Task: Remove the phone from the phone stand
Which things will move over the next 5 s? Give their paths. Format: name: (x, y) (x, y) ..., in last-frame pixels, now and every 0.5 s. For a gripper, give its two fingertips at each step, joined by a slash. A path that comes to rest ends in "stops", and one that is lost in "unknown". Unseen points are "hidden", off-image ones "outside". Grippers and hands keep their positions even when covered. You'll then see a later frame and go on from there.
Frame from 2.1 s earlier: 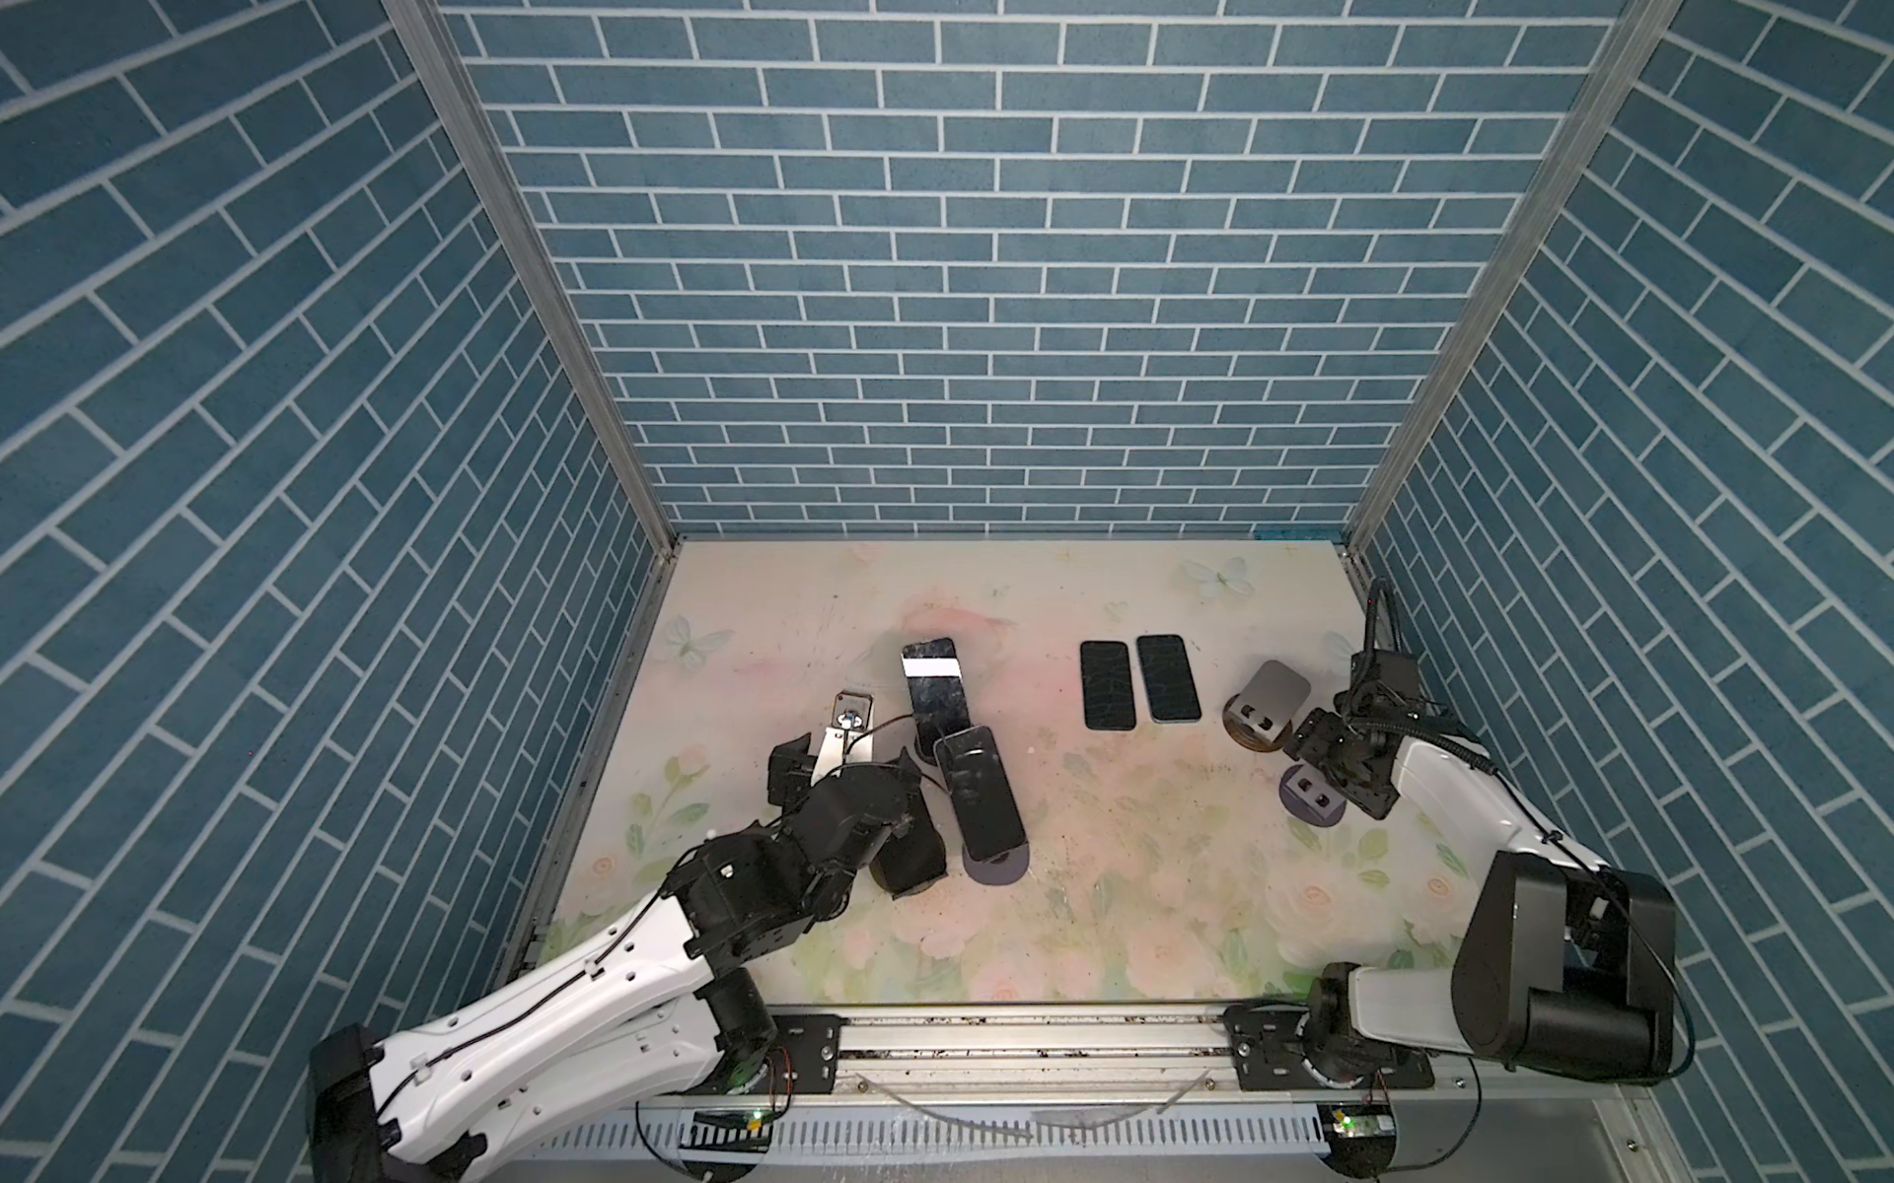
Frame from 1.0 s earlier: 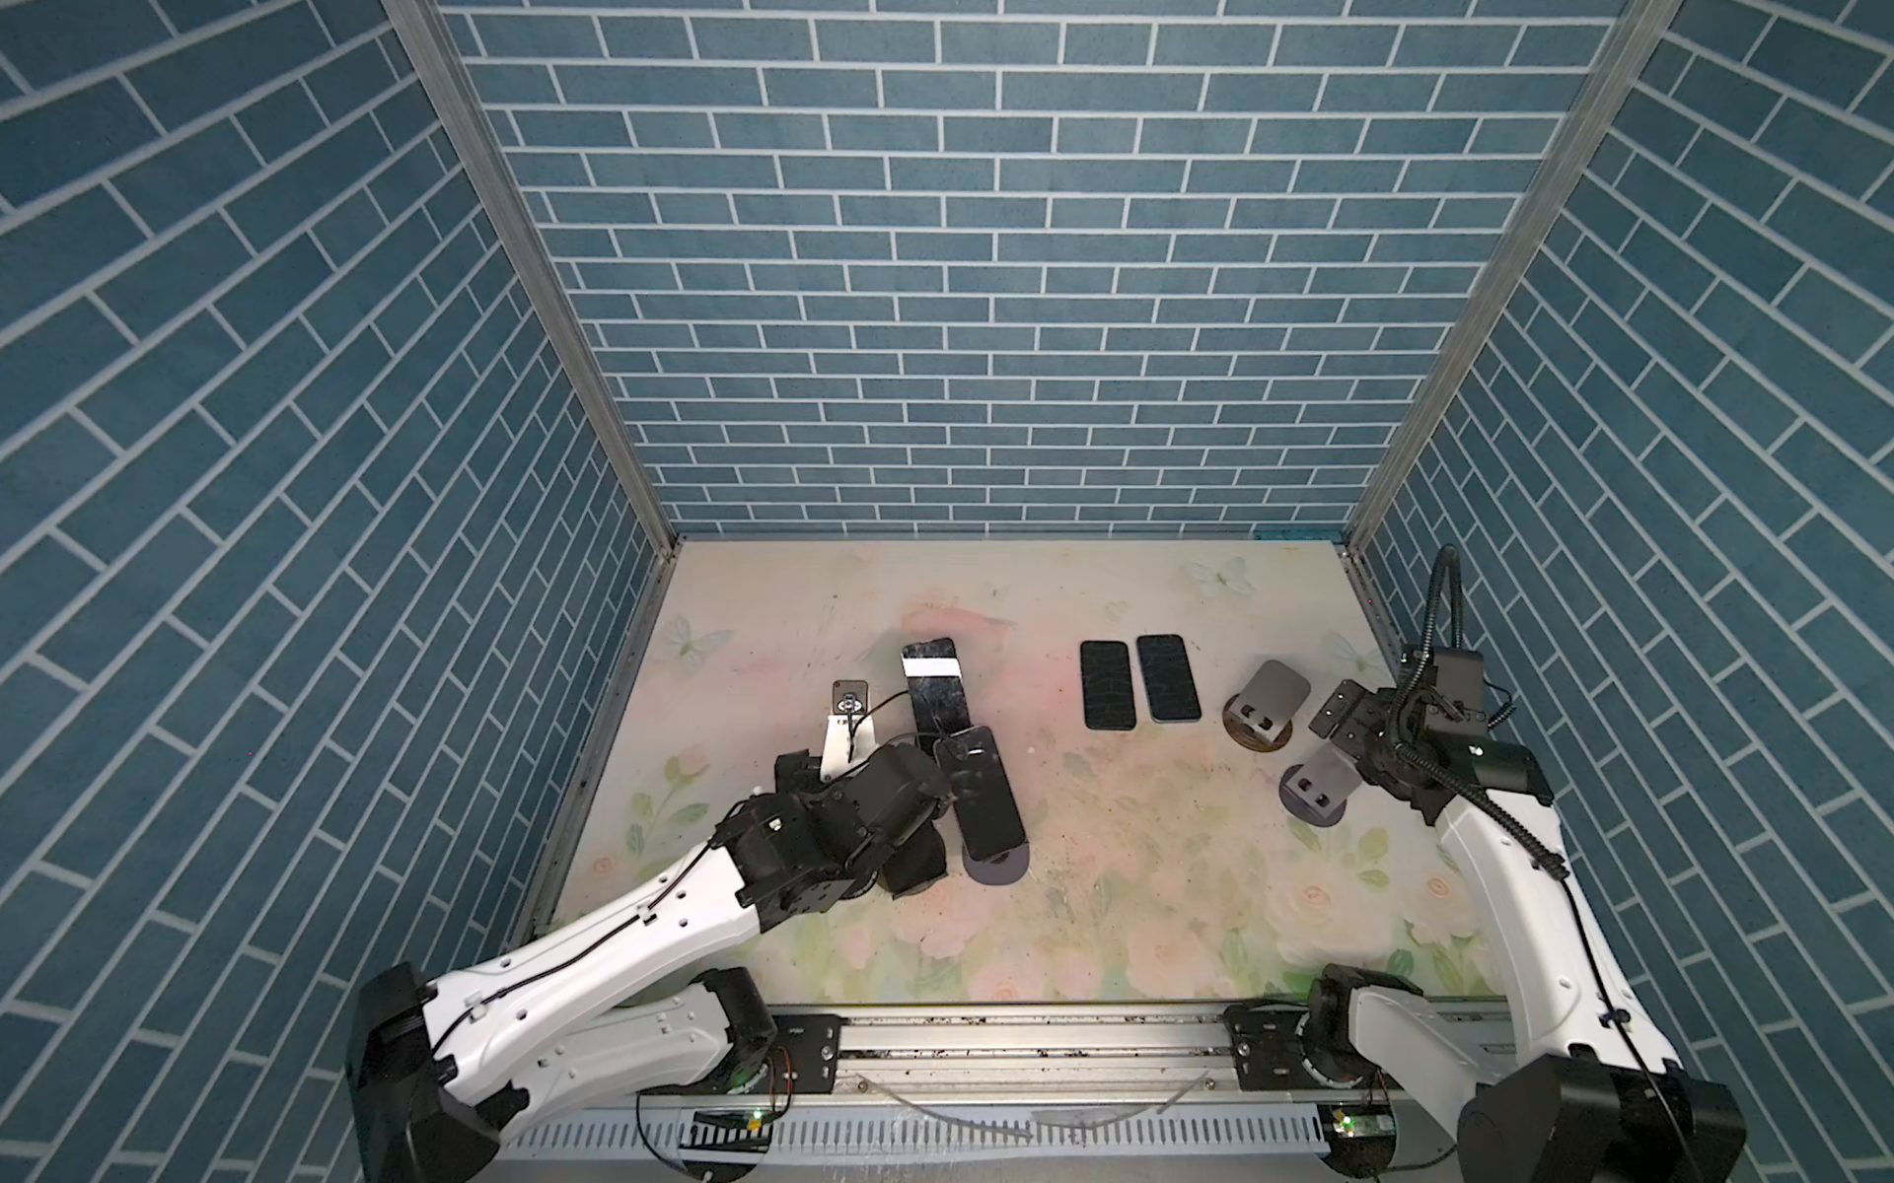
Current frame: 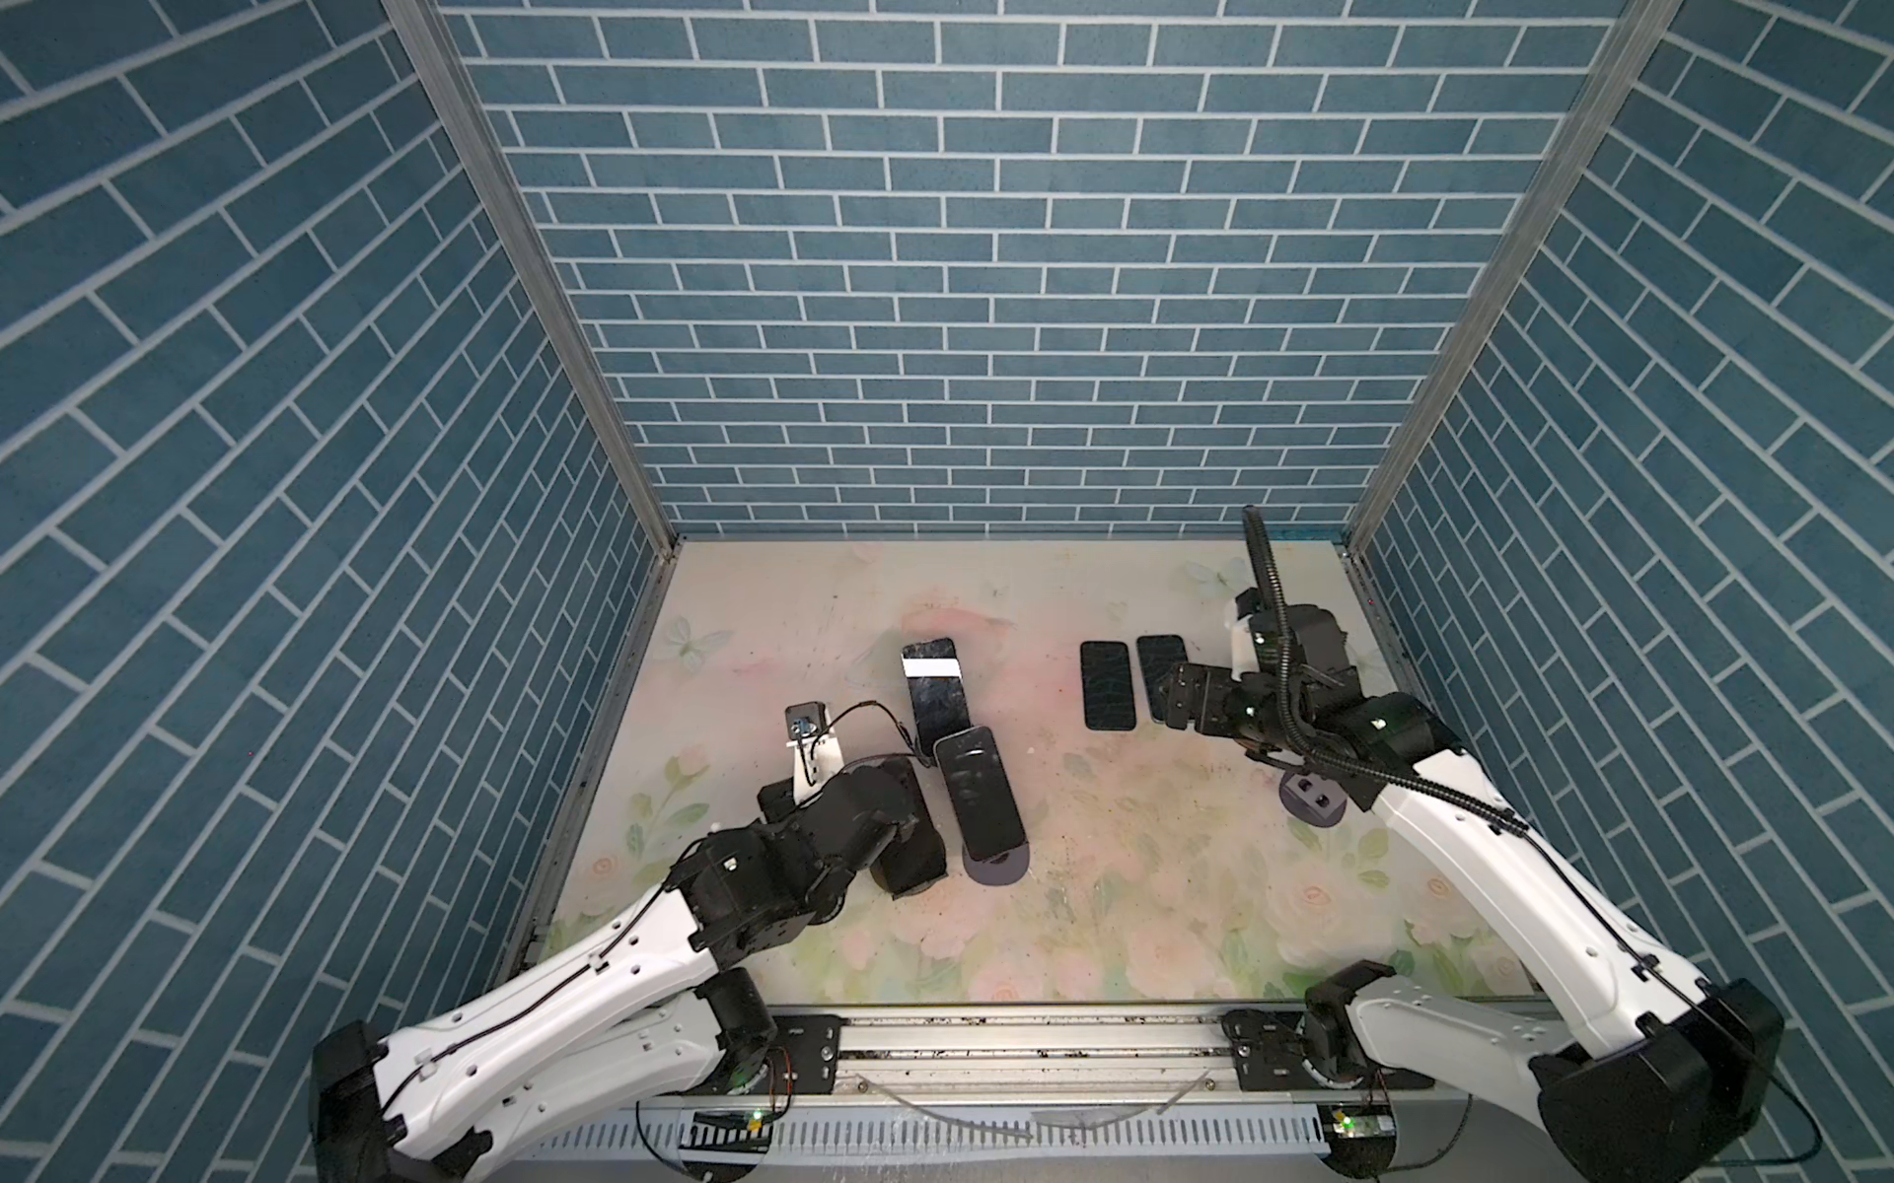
black phone: (980, 793) (980, 793) (980, 793) (980, 793) (980, 791) (980, 784) (1053, 764) (1142, 757) (1179, 779) (1205, 791) (1202, 792)
robot's left gripper: (810, 777)/(895, 760) (811, 776)/(893, 765) (813, 774)/(895, 767) (806, 773)/(889, 765) (796, 778)/(879, 770) (804, 780)/(887, 774) (870, 765)/(951, 777) (911, 754)/(990, 772) (933, 757)/(1008, 779) stops
robot's right gripper: (1158, 688)/(1228, 698) (1012, 755)/(1078, 734) (951, 787)/(1017, 753) (932, 800)/(997, 764) (941, 796)/(993, 770) (945, 781)/(996, 756) (1005, 709)/(1060, 696) (1114, 739)/(1168, 738) (1153, 760)/(1206, 764) (1180, 771)/(1234, 773) (1173, 786)/(1225, 786)

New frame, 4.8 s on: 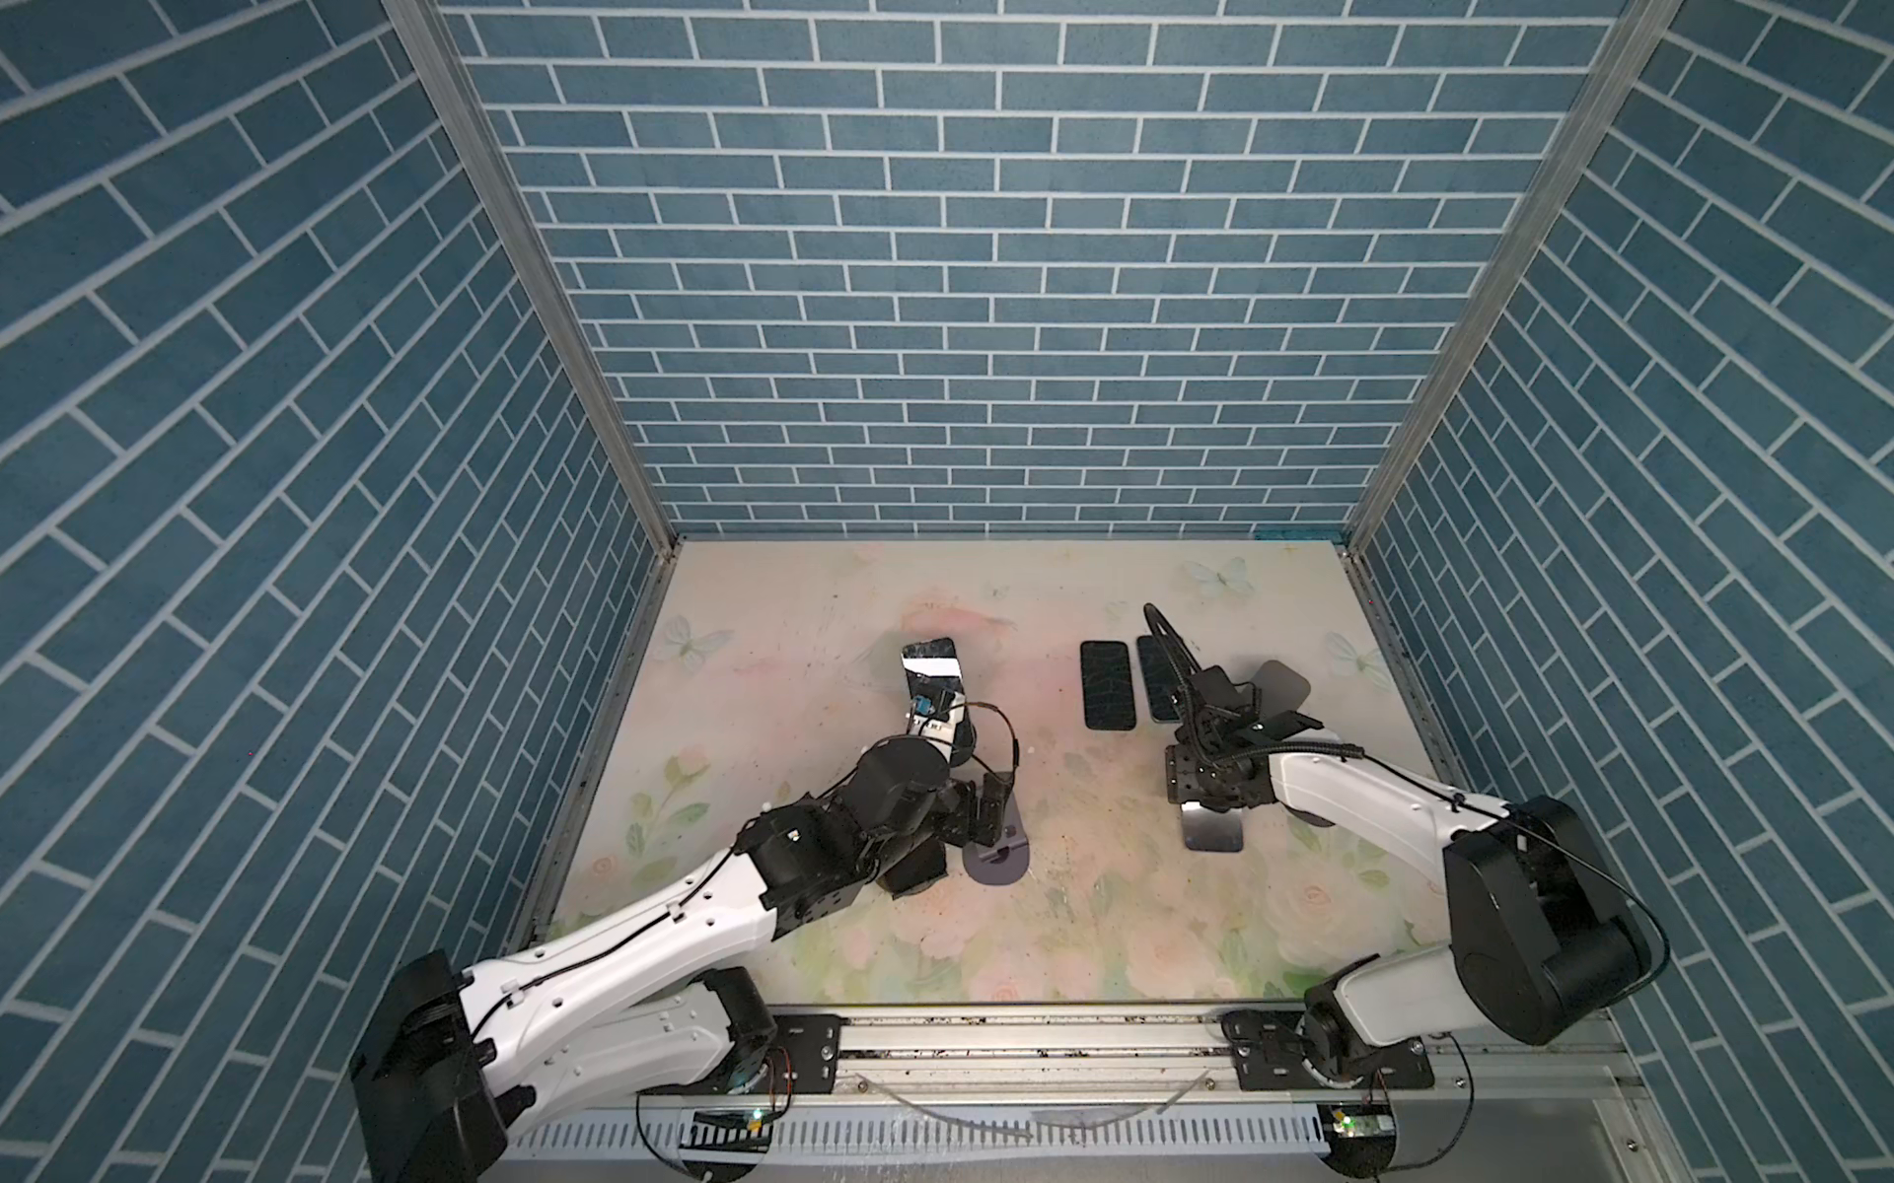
robot's left gripper: (936, 756)/(1012, 778) (929, 752)/(1005, 775) (925, 746)/(1003, 771) (923, 749)/(1001, 774) (915, 756)/(995, 772) (951, 779)/(1037, 787) (958, 797)/(1041, 782) (965, 818)/(1037, 796) (976, 818)/(1031, 798) (980, 820)/(1025, 802) (1008, 775)/(1057, 768)
robot's right gripper: (1179, 780)/(1232, 781) (1162, 781)/(1212, 780) (1153, 770)/(1205, 770) (1151, 771)/(1206, 771) (1150, 770)/(1208, 770) (1142, 746)/(1205, 748) (1151, 727)/(1214, 732) stops

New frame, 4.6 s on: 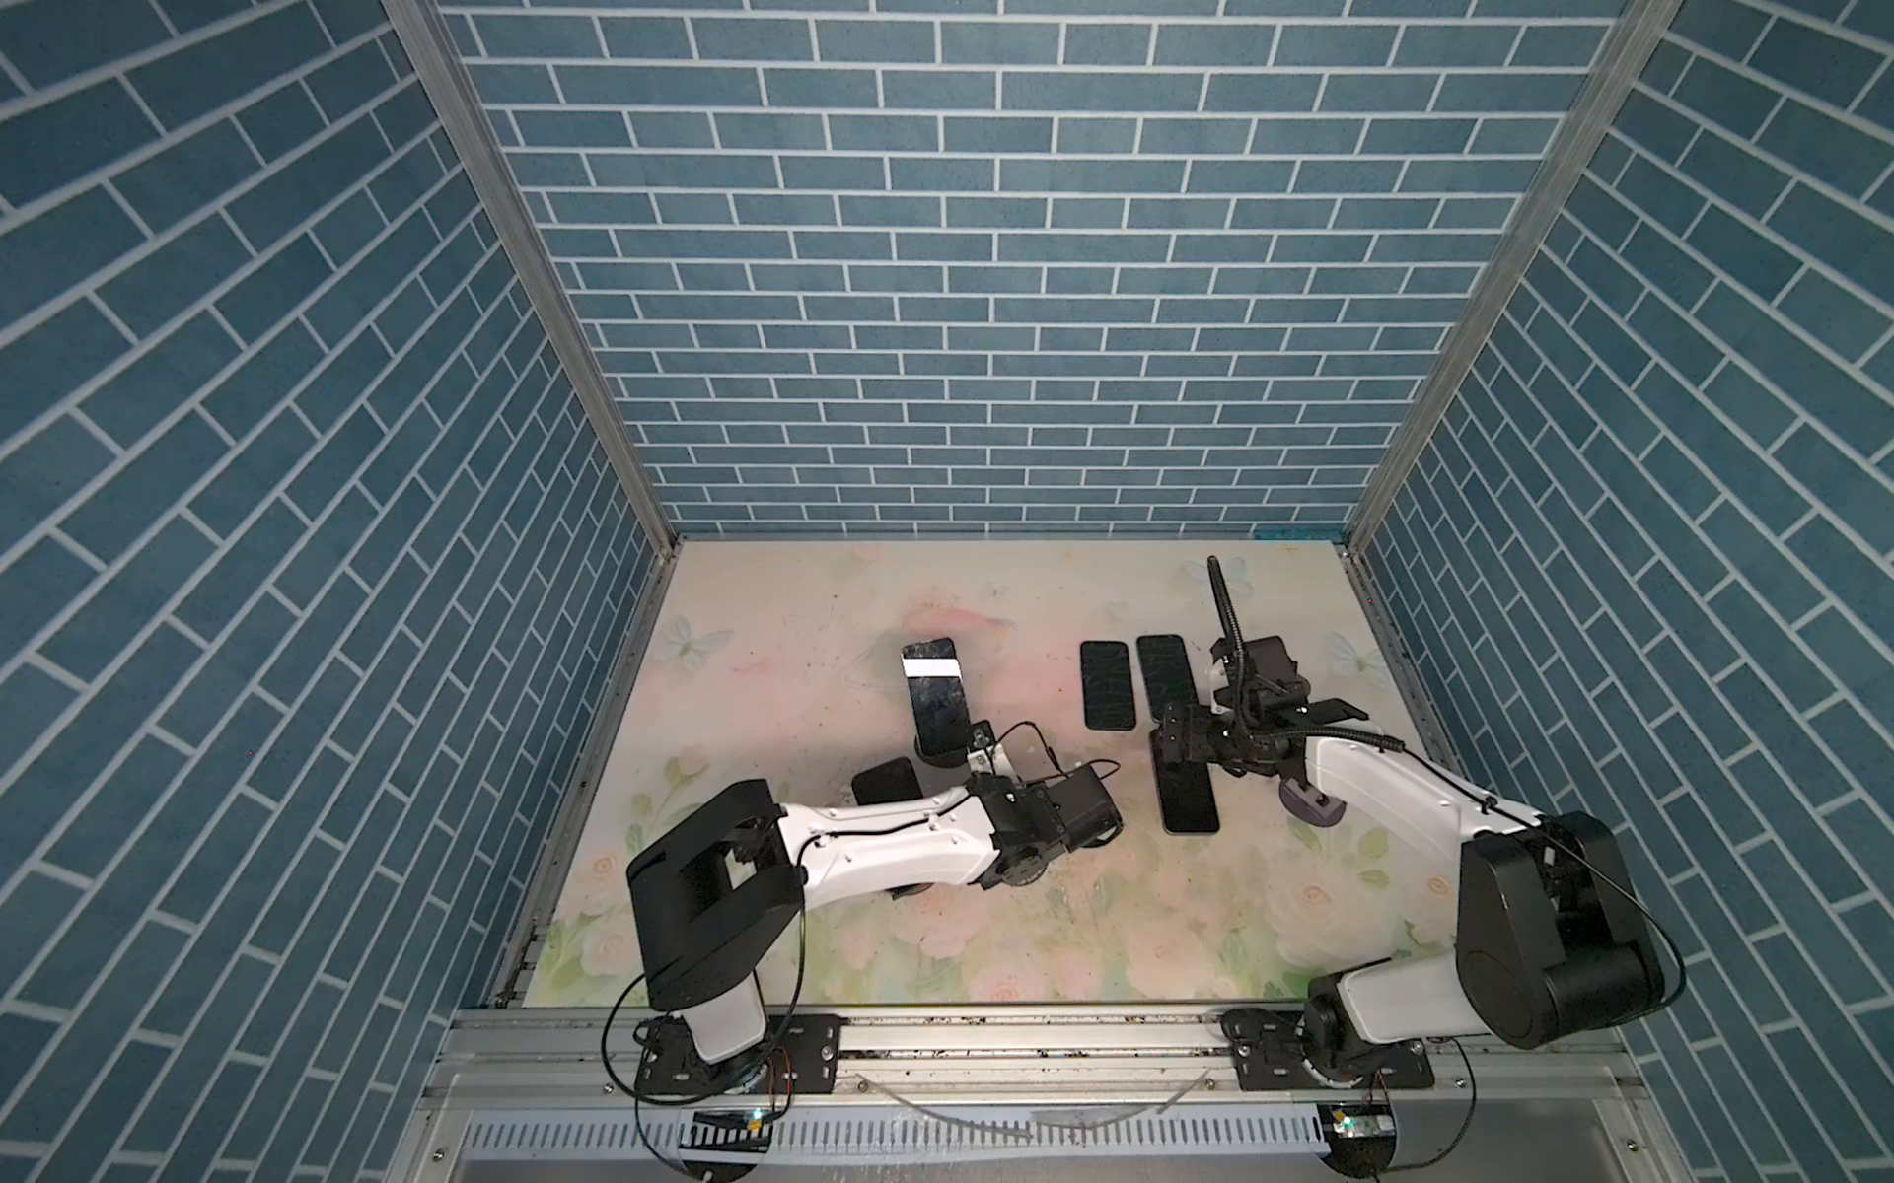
robot's left gripper: (983, 818)/(1027, 802) (1006, 751)/(1056, 748) (881, 684)/(938, 678) (730, 724)/(785, 705) (738, 730)/(786, 711) (774, 720)/(818, 705) (781, 724)/(823, 708) (776, 739)/(829, 718) (759, 741)/(831, 712) (738, 743)/(814, 712) (747, 770)/(821, 738)
robot's right gripper: (1160, 735)/(1221, 743) (1160, 735)/(1221, 743) (1161, 740)/(1223, 748) (1139, 710)/(1201, 716) (1110, 703)/(1173, 704) (1086, 695)/(1148, 694) (1064, 696)/(1126, 693) (1051, 697)/(1113, 692) (1043, 702)/(1105, 694) (1006, 731)/(1069, 715) (943, 776)/(1007, 743)

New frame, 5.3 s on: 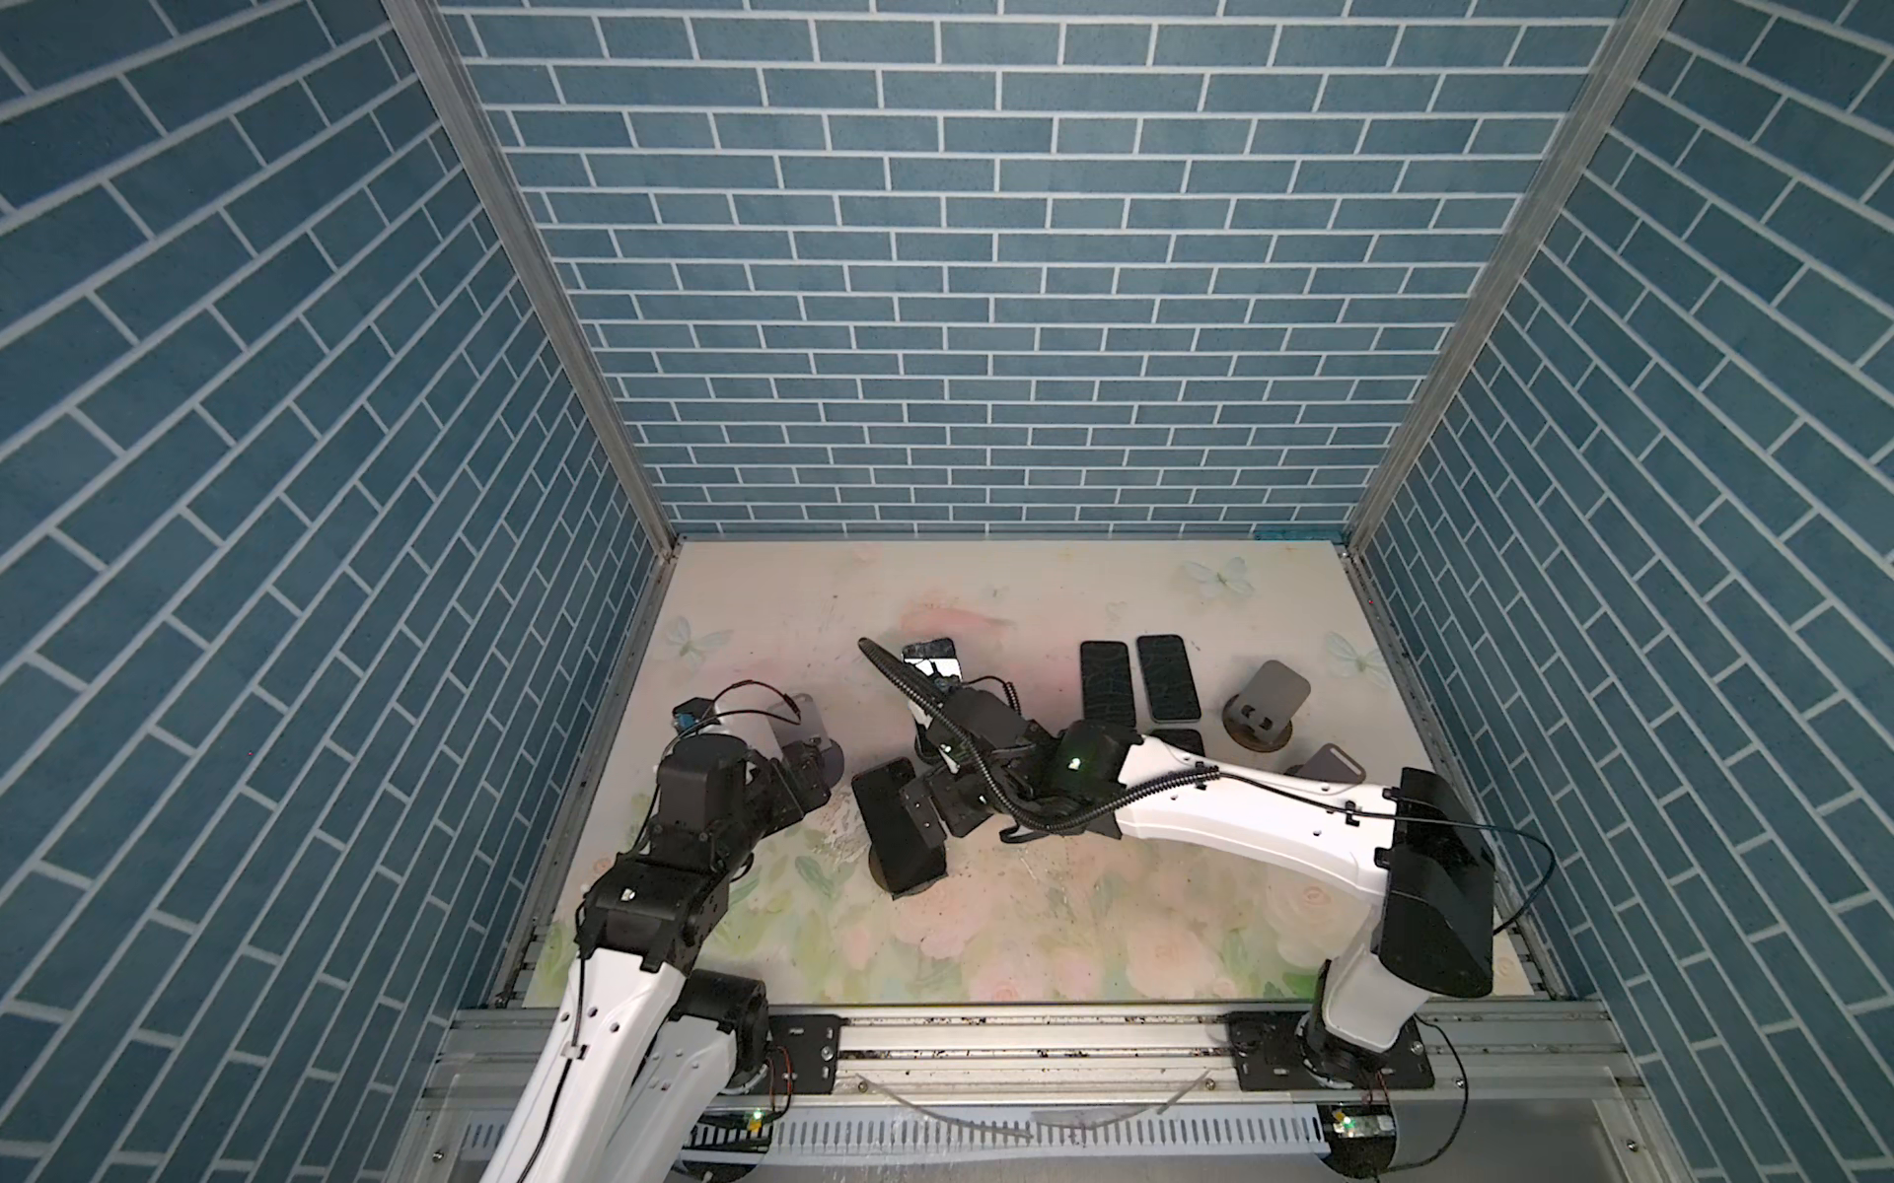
black phone: (900, 819) (900, 819) (900, 819) (900, 819) (900, 819) (897, 810) (963, 765) (1041, 749) (1090, 772) (1122, 797) (1130, 807)
robot's left gripper: (744, 786)/(817, 751) (737, 815)/(808, 776) (735, 823)/(806, 784) (733, 826)/(804, 786) (733, 827)/(804, 787) (744, 821)/(815, 785) (781, 794)/(847, 770) (814, 761)/(874, 740) (886, 730)/(956, 726) (929, 727)/(1001, 732) (948, 730)/(1021, 738)
robot's right gripper: (905, 804)/(969, 760) (863, 828)/(927, 779) (849, 819)/(916, 775) (850, 808)/(914, 774) (853, 804)/(903, 779) (853, 792)/(905, 763) (913, 719)/(967, 698) (1011, 709)/(1064, 698) (1060, 726)/(1112, 721) (1098, 761)/(1148, 760) (1100, 769)/(1148, 771)

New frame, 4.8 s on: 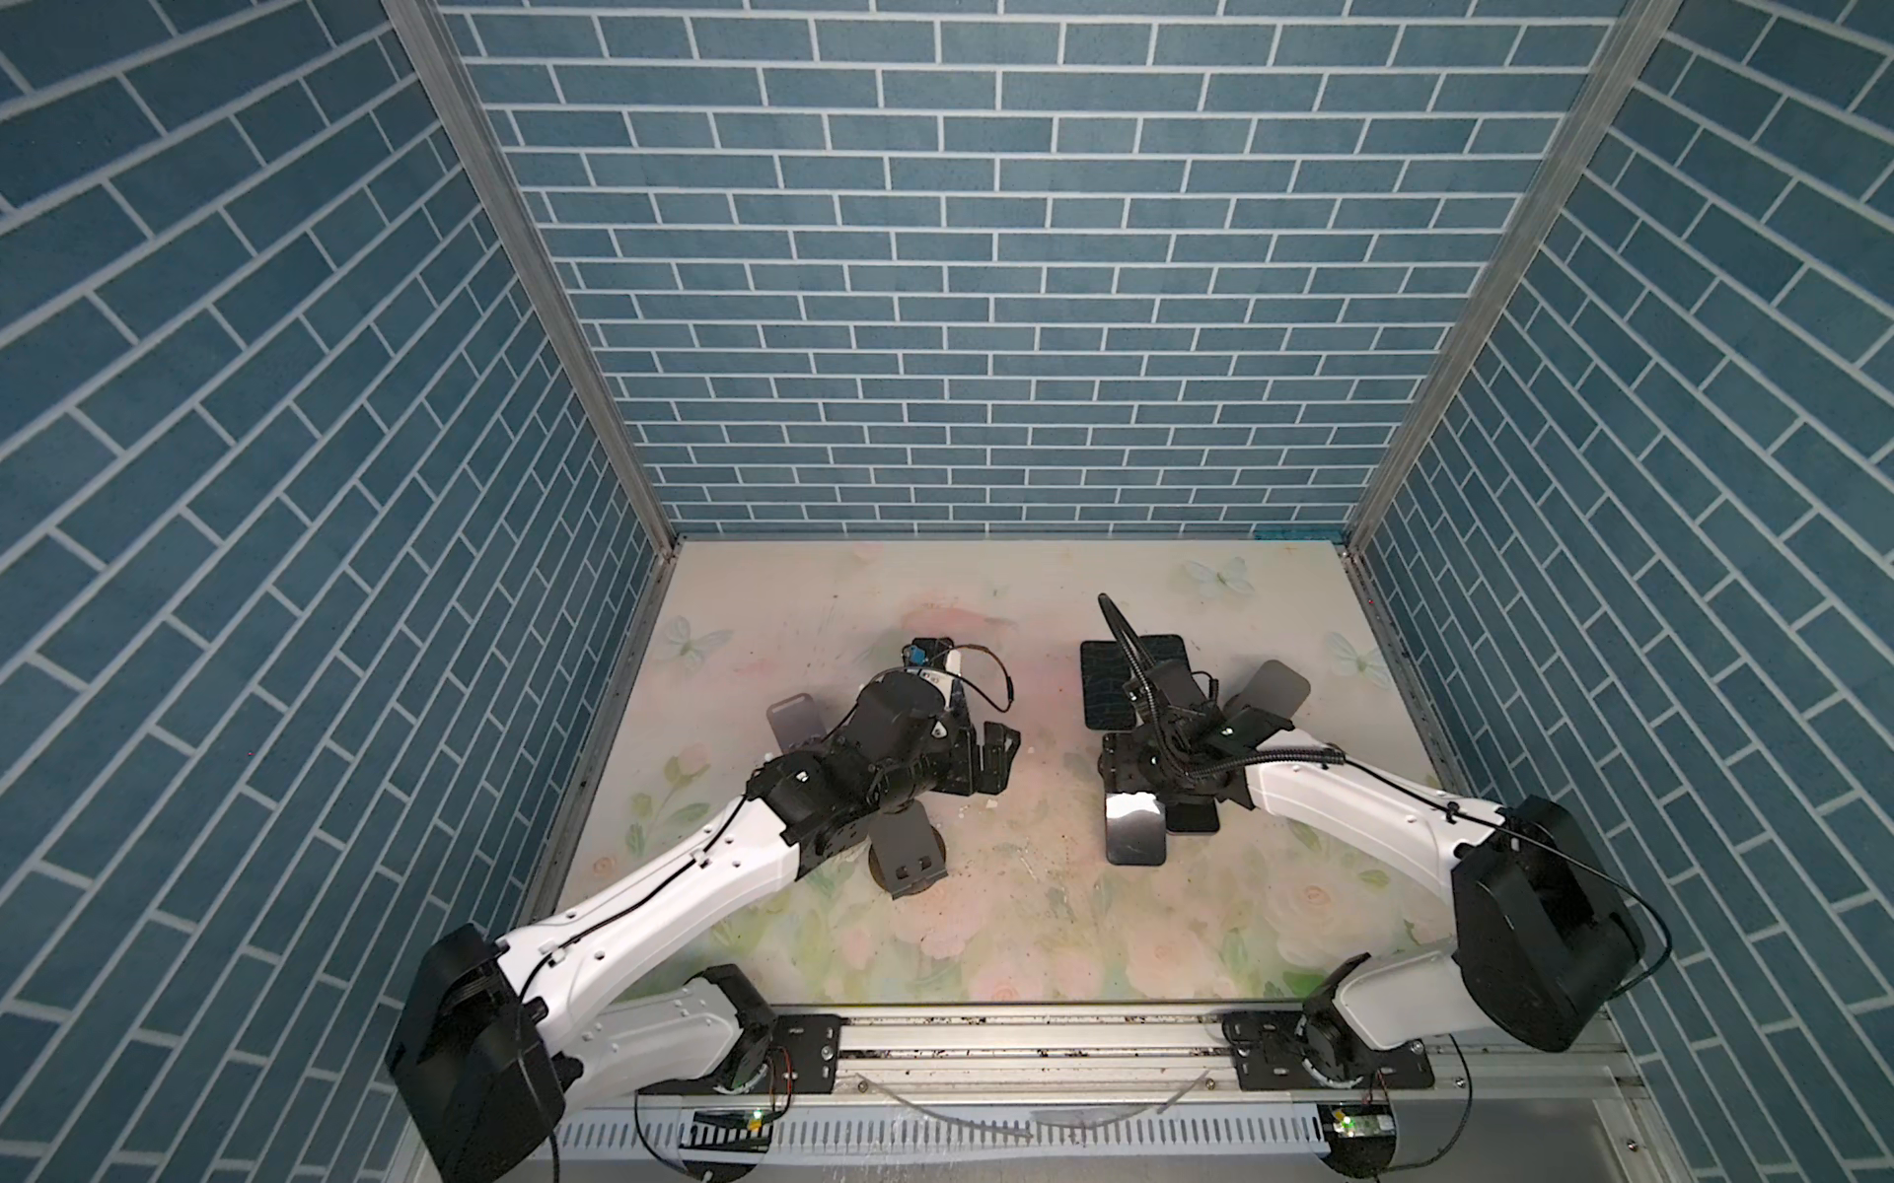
robot's left gripper: (945, 730)/(1018, 738) (947, 729)/(1020, 737) (945, 727)/(1018, 736) (944, 727)/(1018, 736) (942, 726)/(1017, 737) (938, 728)/(1013, 740) (908, 721)/(986, 732) (838, 733)/(923, 737) (777, 759)/(862, 748) (753, 779)/(839, 764) (750, 784)/(835, 770)
robot's right gripper: (1102, 766)/(1151, 768) (1098, 782)/(1145, 782) (1094, 779)/(1141, 780) (1093, 773)/(1141, 775) (1089, 773)/(1139, 773) (1087, 772)/(1141, 772) (1085, 764)/(1143, 764) (1045, 712)/(1105, 710) (947, 693)/(1008, 683) (898, 699)/(963, 681) (904, 702)/(957, 686)

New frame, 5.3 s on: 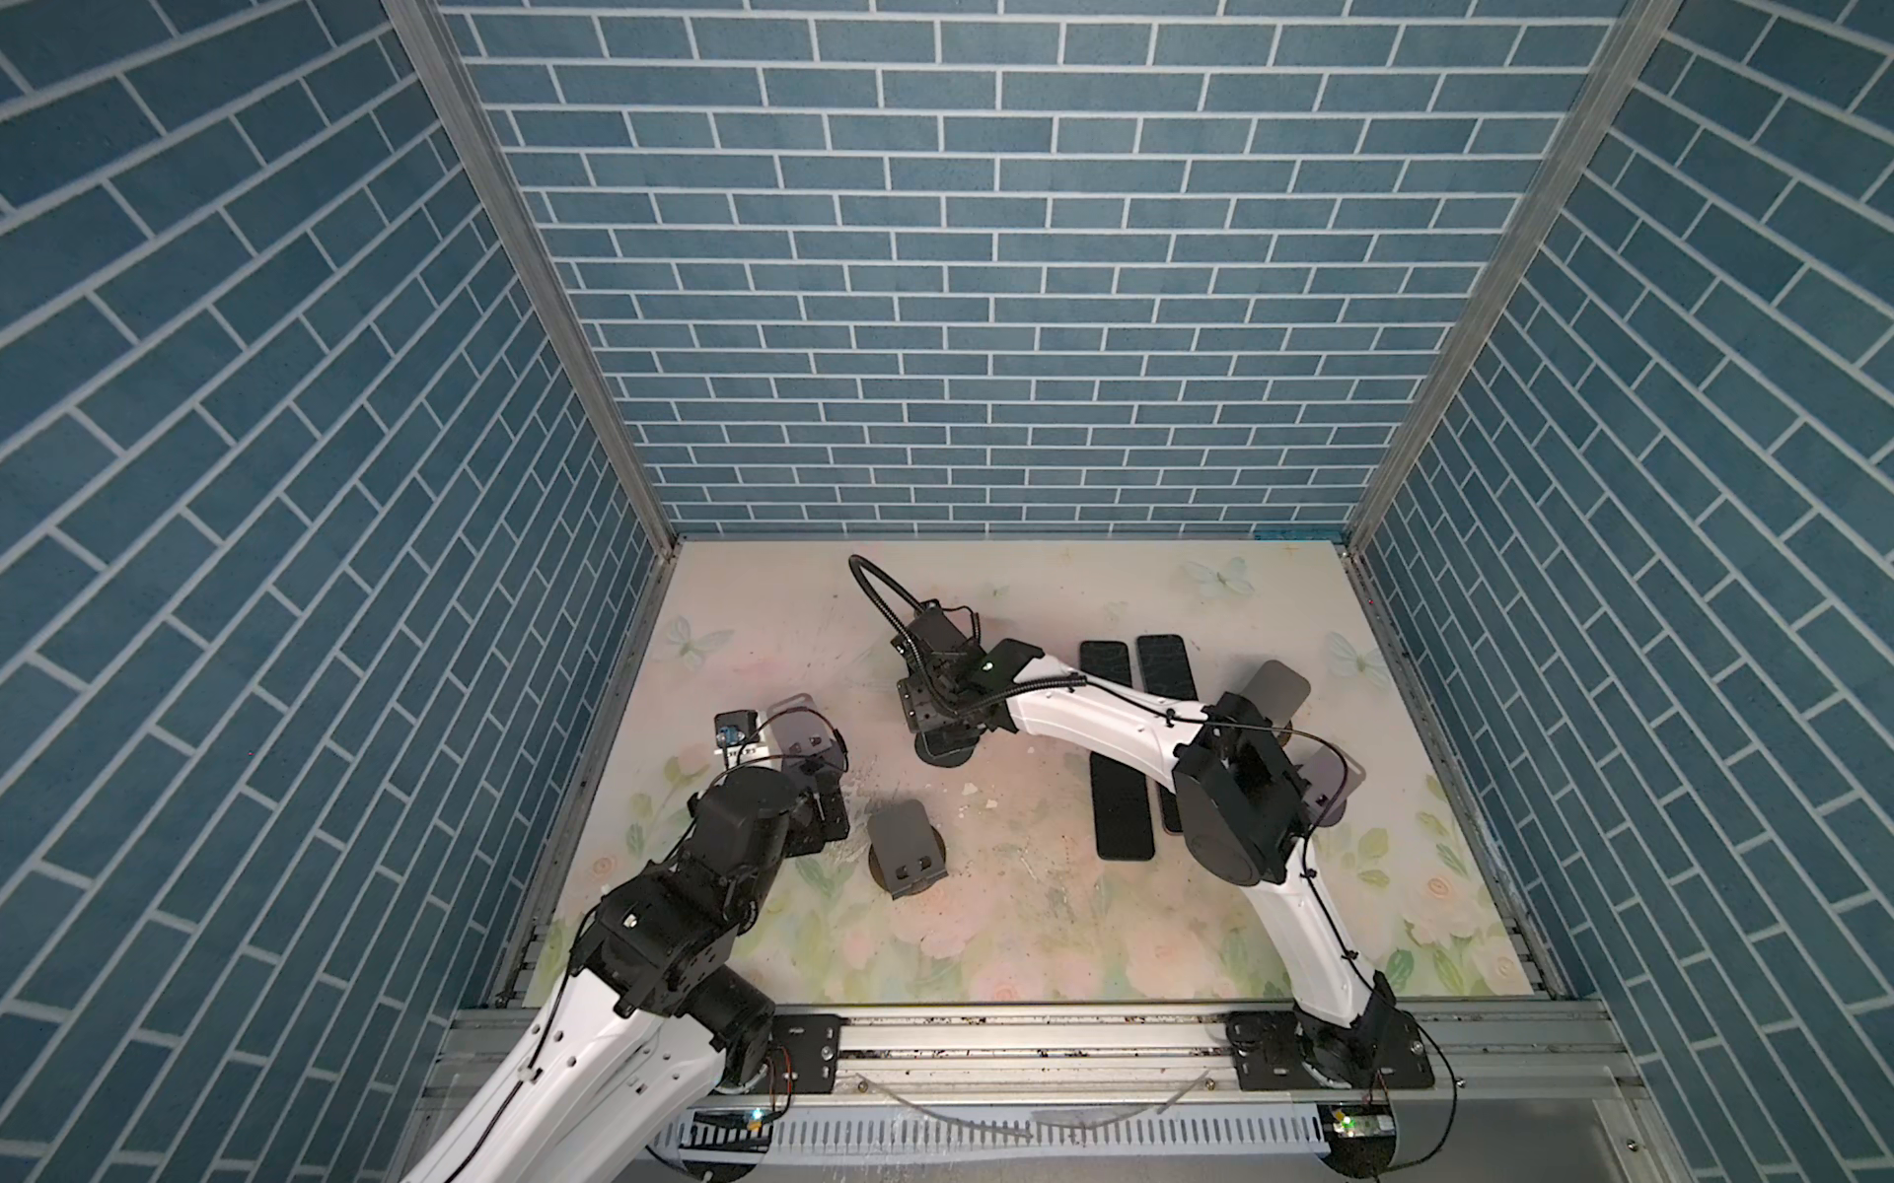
glossy black phone: (935, 689) (941, 671) (997, 683) (1035, 701) (1043, 713) (1045, 730) (1047, 741) stops
robot's left gripper: (750, 784)/(836, 770) (775, 780)/(859, 774) (830, 763)/(906, 763) (866, 751)/(937, 753) (891, 750)/(958, 754) (895, 750)/(963, 754) (893, 748)/(961, 751) (885, 746)/(955, 748) (836, 754)/(913, 753) (718, 764)/(808, 741) (654, 789)/(742, 749)
robot's right gripper: (909, 703)/(956, 689) (908, 665)/(957, 651) (967, 675)/(1017, 663) (1003, 694)/(1052, 686) (1014, 710)/(1062, 705) (1017, 728)/(1064, 724) (1020, 739)/(1068, 737) (1020, 742)/(1073, 740) (1018, 720)/(1081, 715) (1165, 650)/(1243, 659) (1332, 717)/(1414, 750)

